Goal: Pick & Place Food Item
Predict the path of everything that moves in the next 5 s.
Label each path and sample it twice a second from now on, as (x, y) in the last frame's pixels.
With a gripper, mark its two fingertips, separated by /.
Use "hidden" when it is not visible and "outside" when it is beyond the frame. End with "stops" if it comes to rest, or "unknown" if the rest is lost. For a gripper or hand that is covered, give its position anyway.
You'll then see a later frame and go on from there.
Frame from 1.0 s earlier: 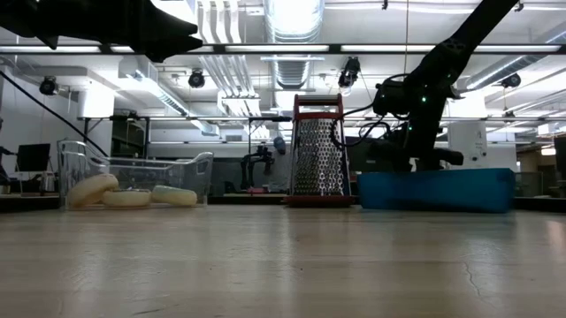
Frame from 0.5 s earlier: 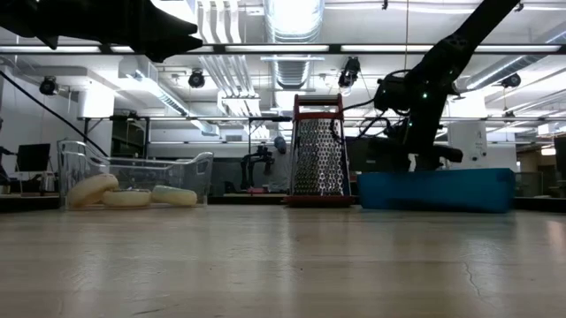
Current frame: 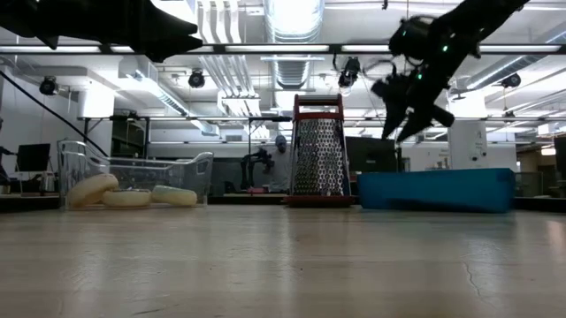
robot's left gripper: (203, 43)/(197, 30) (203, 43)/(197, 30) (203, 43)/(197, 30) (203, 43)/(197, 30) (203, 43)/(197, 30) (203, 43)/(197, 30) (203, 43)/(197, 30) (203, 44)/(197, 31) (181, 25)/(169, 5) (152, 36)/(115, 11) (131, 51)/(89, 26)
robot's right gripper: (383, 141)/(396, 145) (353, 74)/(359, 85) (376, 50)/(373, 67) (412, 61)/(405, 76) (460, 37)/(445, 56) (471, 36)/(456, 52) (478, 28)/(463, 39) (469, 31)/(459, 41) (469, 36)/(458, 47) stops

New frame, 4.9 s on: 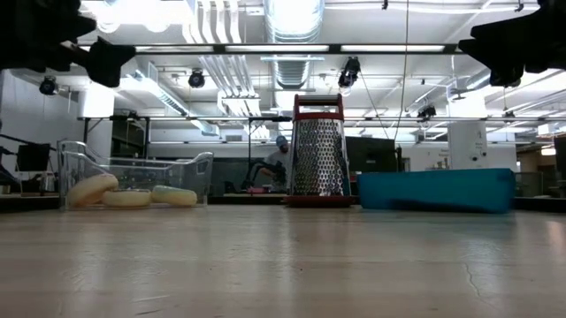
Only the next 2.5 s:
robot's left gripper: (137, 49)/(97, 25) (133, 72)/(93, 53) (135, 94)/(96, 75) stops

